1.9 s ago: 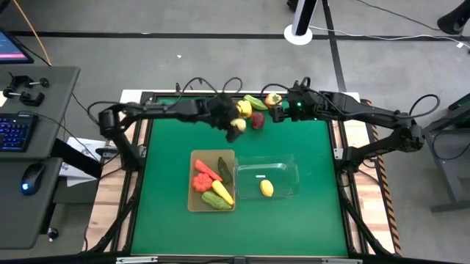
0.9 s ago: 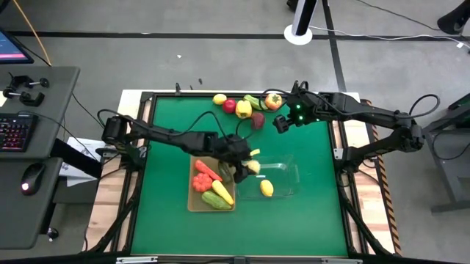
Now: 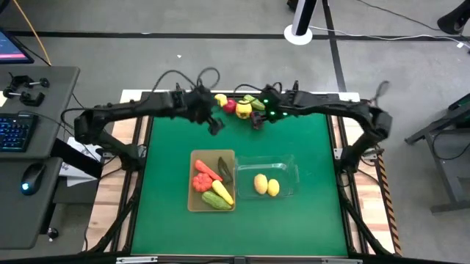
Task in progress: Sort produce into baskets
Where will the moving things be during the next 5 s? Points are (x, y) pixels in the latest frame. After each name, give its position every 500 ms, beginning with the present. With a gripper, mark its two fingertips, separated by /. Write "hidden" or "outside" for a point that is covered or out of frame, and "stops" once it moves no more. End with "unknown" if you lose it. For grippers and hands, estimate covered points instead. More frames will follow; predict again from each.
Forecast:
yellow lemon: (273, 188) (273, 188) (273, 188) (273, 188) (273, 188) (273, 188) (272, 189) (280, 185) (285, 182) stops
dark red apple: (256, 120) (262, 120) (267, 120) (275, 127) (278, 170) stops
robot's left gripper: (212, 114)/(224, 125) (207, 93)/(218, 102) (207, 87)/(217, 96) (208, 94)/(218, 102) (222, 112)/(232, 117) (236, 107)/(242, 109) (227, 100)/(232, 104) (208, 102)/(217, 109) (202, 104)/(211, 113) (202, 118)/(210, 122) (203, 116)/(212, 119)
robot's right gripper: (252, 120)/(266, 117) (251, 119)/(266, 118) (256, 121)/(266, 119) (269, 127)/(278, 122) (272, 177)/(279, 168) (271, 174)/(279, 164) (269, 174)/(280, 161) (260, 149)/(272, 139) (257, 117)/(272, 116) (237, 104)/(252, 102) (238, 111)/(253, 107)

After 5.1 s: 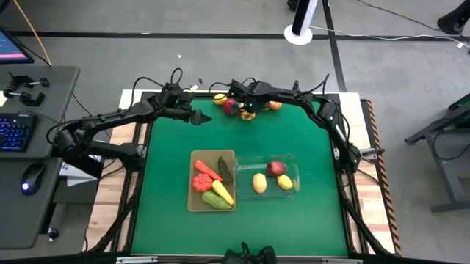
yellow bell pepper: (247, 111) (248, 109) (262, 128) hidden (231, 159) (216, 161) (219, 166) (221, 182) stops
robot's left gripper: (203, 116)/(211, 119) (204, 113)/(212, 118) (205, 113)/(212, 119) (210, 122)/(217, 128) (228, 115)/(224, 119) (225, 105)/(221, 108) (213, 95)/(206, 100) (213, 101)/(210, 104) (220, 105)/(232, 111) (227, 95)/(239, 105) (228, 100)/(239, 111)
robot's right gripper: (238, 113)/(253, 110) (241, 116)/(253, 112) (258, 127)/(270, 118) (267, 159)/(279, 149) (219, 172)/(223, 161) (205, 170)/(212, 159) (205, 166)/(212, 154) (222, 132)/(227, 118) (268, 103)/(279, 90) (265, 115)/(278, 105) (264, 112)/(279, 103)

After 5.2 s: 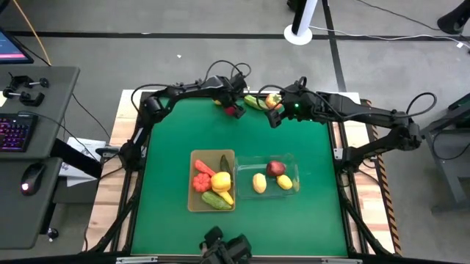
bright red round fruit: (231, 109) (231, 107) (232, 127) (238, 150) (245, 154) (247, 167) (245, 174) stops
yellow lemon: (220, 99) (220, 99) (220, 99) (220, 99) (220, 99) (220, 99) (220, 99) (220, 99) (220, 99) (220, 99) (221, 117)
robot's left gripper: (228, 103)/(239, 114) (230, 104)/(237, 112) (233, 124)/(237, 134) (241, 146)/(244, 153) (248, 149)/(251, 161) (252, 148)/(253, 165) (234, 109)/(243, 123) (216, 85)/(226, 98) (219, 92)/(225, 105) (219, 95)/(224, 105) (229, 103)/(231, 108)
robot's right gripper: (265, 112)/(279, 103) (270, 114)/(284, 104) (297, 112)/(313, 104) (296, 113)/(312, 104) (294, 117)/(310, 107) (294, 118)/(309, 108) (294, 118)/(309, 108) (294, 115)/(310, 108) stops

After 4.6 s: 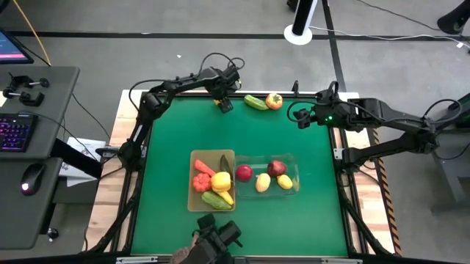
yellow lemon: (220, 99) (221, 122) (223, 145) (238, 151) (252, 158) (260, 170) stops
light green cucumber: (256, 103) (256, 103) (256, 103) (256, 103) (256, 103) (256, 103) (256, 103) (256, 103) (255, 103) (253, 102) (260, 116)
robot's left gripper: (220, 97)/(224, 105) (233, 107)/(235, 112) (223, 143)/(224, 148) (248, 154)/(248, 161) (252, 152)/(251, 163) (241, 134)/(240, 150) (227, 120)/(229, 132) (215, 114)/(218, 124) stops
robot's right gripper: (294, 113)/(311, 109) (294, 114)/(311, 108) (296, 116)/(312, 108) (296, 115)/(313, 107) (295, 117)/(312, 109) (289, 112)/(305, 105) (255, 103)/(269, 96) (248, 101)/(260, 92) (250, 113)/(262, 104) (250, 102)/(254, 99) (271, 123)/(275, 119)

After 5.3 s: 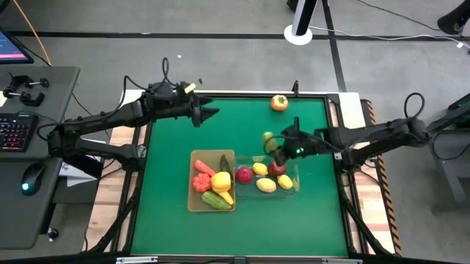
light green cucumber: (272, 145) (230, 153) (197, 161) (203, 202) (198, 199) stops
robot's left gripper: (213, 101)/(219, 110) (213, 98)/(219, 102) (196, 106)/(191, 117) (174, 109)/(168, 122) (179, 106)/(177, 117) (208, 110)/(210, 120) (228, 114)/(233, 120) (225, 103)/(231, 108) (225, 112)/(229, 118) stops
robot's right gripper: (271, 152)/(275, 150) (228, 163)/(230, 159) (197, 171)/(203, 167) (198, 173)/(204, 170) (217, 143)/(224, 139) (282, 112)/(293, 111) (287, 95)/(298, 94) (285, 92)/(295, 91) (282, 89)/(292, 89) (286, 92)/(298, 91) (284, 94)/(295, 92)

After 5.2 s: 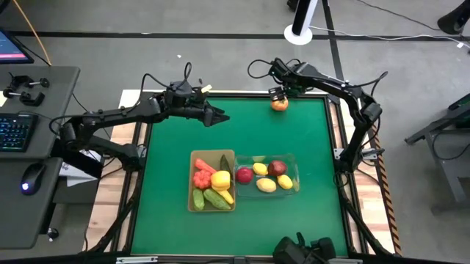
orange-red tomato: (279, 103) (279, 103) (278, 103) (279, 103) (280, 103) (280, 104) (280, 106) (270, 111) (257, 123) (244, 152) (228, 159)
robot's left gripper: (225, 112)/(229, 118) (225, 112)/(229, 117) (225, 114)/(229, 119) (225, 114)/(229, 118) (225, 114)/(229, 118) (225, 114)/(229, 118) (228, 111)/(230, 115) (226, 110)/(224, 117) (228, 123)/(230, 132) (212, 136)/(206, 150) (186, 134)/(177, 153)
robot's right gripper: (282, 96)/(293, 93) (276, 101)/(292, 95) (271, 112)/(286, 106) (275, 112)/(288, 103) (273, 101)/(286, 94) (270, 105)/(285, 100) (270, 109)/(283, 104) (270, 108)/(280, 101) (252, 125)/(257, 115) (241, 160)/(247, 148) (216, 163)/(226, 154)

